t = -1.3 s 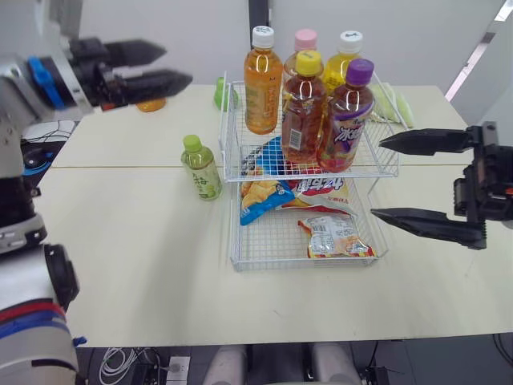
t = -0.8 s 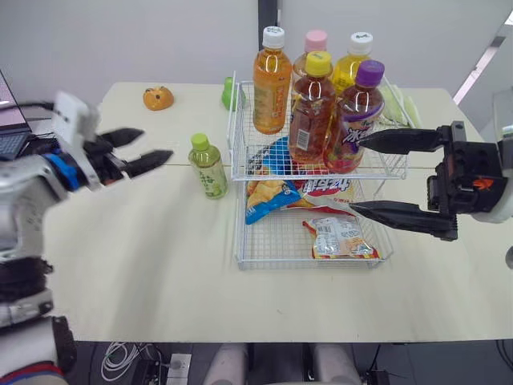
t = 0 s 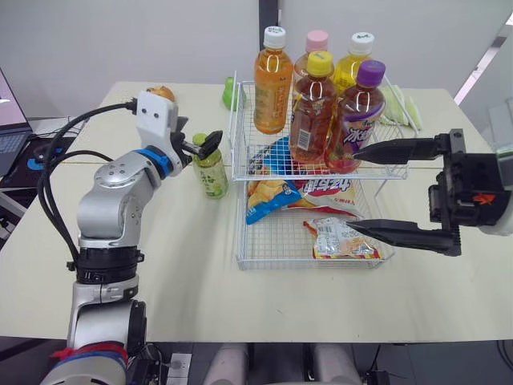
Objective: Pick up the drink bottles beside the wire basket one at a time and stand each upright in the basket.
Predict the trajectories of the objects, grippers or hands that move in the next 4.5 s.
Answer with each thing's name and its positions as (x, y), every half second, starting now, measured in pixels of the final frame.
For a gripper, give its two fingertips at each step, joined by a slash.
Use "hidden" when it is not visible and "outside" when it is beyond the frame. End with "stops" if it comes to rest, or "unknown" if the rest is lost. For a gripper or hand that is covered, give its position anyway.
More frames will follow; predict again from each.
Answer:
green tea bottle with green cap: (208, 168) (208, 168) (217, 112) (226, 56) (240, 53) (258, 85) (269, 104) stops
left gripper: (188, 119)/(222, 132) (199, 132)/(220, 140) outside outside outside outside (247, 43)/(270, 71) (183, 44)/(212, 71) (128, 60)/(162, 85) (105, 136)/(143, 155)
right gripper: (352, 156)/(346, 223) (357, 152)/(350, 217) (366, 149)/(357, 213) (375, 147)/(364, 208) (387, 138)/(374, 198) (402, 126)/(385, 183) (418, 114)/(397, 169) (438, 103)/(413, 155) (458, 102)/(429, 149) (481, 139)/(448, 175)

